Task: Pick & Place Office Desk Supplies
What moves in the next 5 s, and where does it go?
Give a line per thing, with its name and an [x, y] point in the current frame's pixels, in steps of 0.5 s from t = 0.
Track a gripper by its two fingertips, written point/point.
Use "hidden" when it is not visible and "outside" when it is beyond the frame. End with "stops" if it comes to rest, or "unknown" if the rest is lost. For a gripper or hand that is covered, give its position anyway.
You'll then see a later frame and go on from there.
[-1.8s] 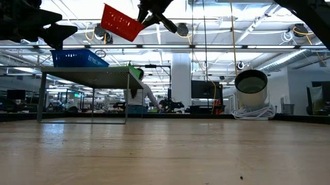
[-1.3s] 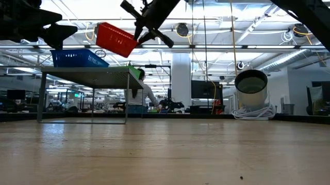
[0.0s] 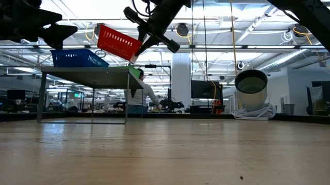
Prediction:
red plastic basket: [119, 44] [117, 36] [111, 29] [105, 29] [105, 33] [115, 37] [119, 42] [117, 51] [115, 56] stops
robot's right gripper: [136, 56]/[136, 56] [131, 52]/[131, 52] [129, 36]/[129, 36] [111, 42]/[111, 42] [120, 45]/[120, 45] [130, 48]/[130, 48] [136, 53]/[136, 53] [134, 62]/[134, 62] [130, 67]/[130, 67] stops

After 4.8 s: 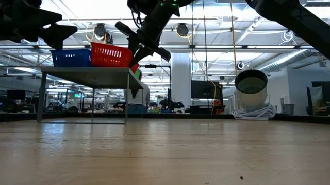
robot's right gripper: [129, 66]/[130, 67] [127, 65]/[132, 68] [124, 63]/[131, 68] [124, 63]/[134, 69] [130, 57]/[140, 64] [135, 44]/[147, 52] [157, 20]/[170, 29] [185, 5]/[188, 19] [221, 35]/[218, 40] [239, 54]/[234, 58] [247, 61]/[242, 64]

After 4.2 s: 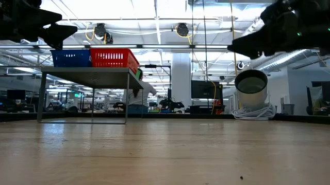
robot's right gripper: [231, 43]/[226, 48] [241, 59]/[237, 62] [250, 60]/[245, 64] [252, 63]/[247, 66] stops

